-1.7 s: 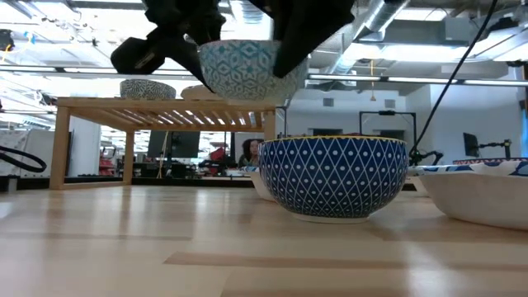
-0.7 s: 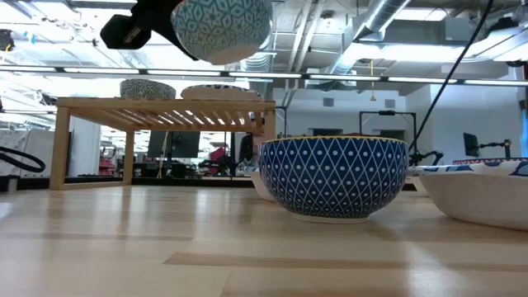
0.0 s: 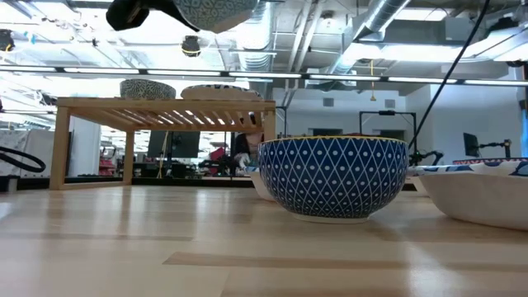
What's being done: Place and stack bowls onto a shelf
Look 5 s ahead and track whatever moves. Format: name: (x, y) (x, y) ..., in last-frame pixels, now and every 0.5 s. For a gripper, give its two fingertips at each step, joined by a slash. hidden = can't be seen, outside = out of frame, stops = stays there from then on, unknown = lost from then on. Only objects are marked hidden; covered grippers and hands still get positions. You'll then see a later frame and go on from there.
teal patterned bowl: (214, 2) hidden (162, 0) (155, 38) (155, 62) (154, 67) (151, 80) stops
robot's left gripper: (203, 28)/(204, 27) (190, 16)/(190, 16) (154, 1)/(154, 1) (130, 47)/(130, 47) (137, 68)/(137, 68) (128, 79)/(128, 79) (130, 87)/(130, 87) (127, 88)/(130, 87) (127, 80)/(137, 77) (128, 71)/(138, 67) (135, 66)/(135, 66)

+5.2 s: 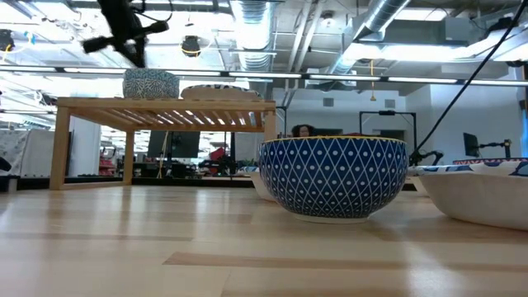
white dish with blue rim: (312, 186) (312, 186) (312, 186) (312, 186) (312, 186) (312, 186) (313, 183) (320, 146) (329, 100) (320, 39) (275, 20)
robot's left gripper: (146, 73)/(146, 73) (157, 79)/(157, 79) (161, 82)/(161, 82) (163, 69)/(163, 69) (190, 6)/(190, 6) outside outside outside outside outside outside
robot's right gripper: outside outside outside outside (356, 17)/(351, 33) (384, 118)/(397, 131) (351, 163)/(363, 175) (342, 176)/(353, 188) (347, 131)/(347, 132) (395, 25)/(395, 26) outside

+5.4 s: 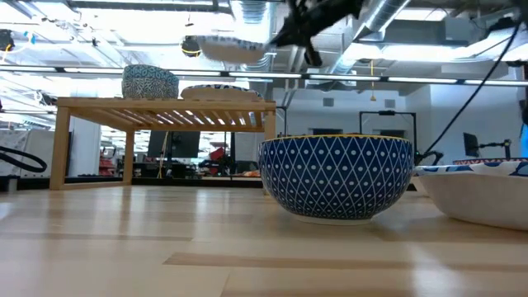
white dish with blue rim: (231, 50) (232, 61) (232, 72) (233, 83) (233, 83) (233, 83) (228, 86) (219, 91) stops
robot's right gripper: (267, 46)/(268, 47) (261, 67)/(262, 71) (257, 63)/(259, 68) (257, 60)/(267, 77) (284, 60)/(293, 74) (289, 72)/(290, 73) (262, 77)/(262, 77) (275, 70)/(276, 70) (338, 45)/(338, 47) (355, 6)/(355, 9) outside/(350, 2)

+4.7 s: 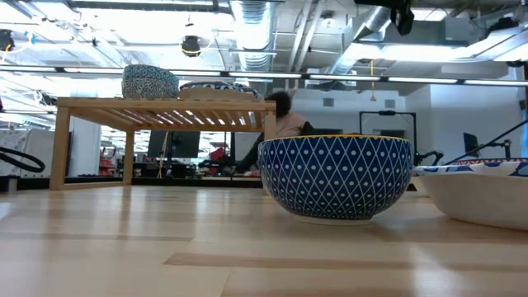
red patterned bowl: (500, 183) (500, 183) (500, 183) (496, 177) (484, 161) (431, 108) (334, 57) (291, 54) (277, 75) (265, 112) (261, 127)
robot's left gripper: outside outside outside outside outside outside (219, 10)/outside (239, 48)/(252, 16) (226, 77)/(245, 47) (220, 126)/(245, 100) (209, 148)/(236, 126)
robot's right gripper: outside/(354, 1) (346, 1)/(347, 5) (452, 101)/(459, 114) (464, 159)/(484, 159) (469, 180)/(476, 179) (412, 94)/(413, 96) (342, 42)/(341, 43) (311, 50)/(309, 51) (307, 76)/(304, 76) (300, 112)/(297, 112) (302, 133)/(299, 133)

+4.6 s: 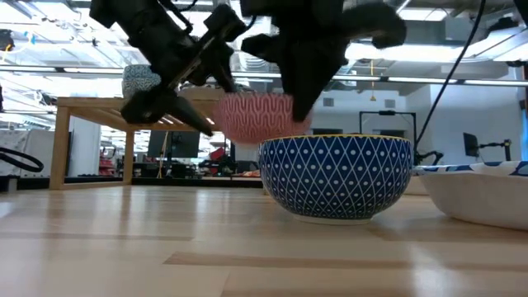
red patterned bowl: (262, 120) (260, 129) (258, 138) (247, 125) (236, 112) (212, 46) (180, 5) (156, 32) (158, 56) (156, 60) (154, 63)
robot's left gripper: (215, 133)/(241, 109) (208, 150)/(235, 129) (226, 138)/(228, 136) (230, 132)/(230, 132) (212, 129)/(212, 129) (200, 54)/(200, 54) (170, 10)/(170, 10) (139, 39)/(139, 39) (140, 61)/(140, 61) (138, 65)/(138, 65) (136, 67)/(136, 67)
robot's right gripper: (300, 122)/(297, 122) (301, 134)/(298, 133) (293, 133)/(290, 133) (300, 126)/(283, 125) (294, 84)/(278, 87) (317, 33)/(311, 43) (323, 37)/(323, 48) (317, 38)/(317, 50) (319, 32)/(319, 46) (316, 28)/(317, 43) (317, 25)/(318, 41)

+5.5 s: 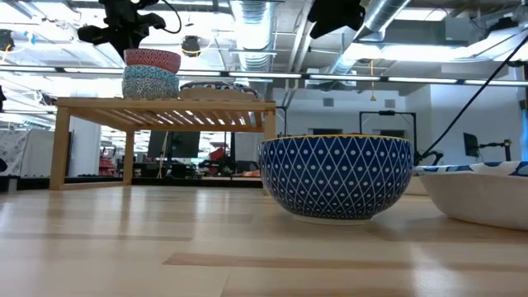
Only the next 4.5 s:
robot's left gripper: (133, 67)/(133, 67) (132, 72)/(135, 71) (133, 71)/(140, 70) (137, 59)/(147, 56) (143, 55)/(143, 55) (145, 60)/(145, 60) (143, 61)/(143, 61) (161, 45)/(161, 45) (184, 38)/(184, 38) (181, 48)/(181, 48)
robot's right gripper: (312, 20)/(313, 37) (312, 20)/(313, 37) (312, 20)/(313, 37) (309, 18)/(311, 35) (304, 14)/(307, 32) (303, 17)/(306, 34) (302, 19)/(305, 36) (289, 19)/(295, 35) (281, 13)/(287, 30) (269, 2)/(276, 20)

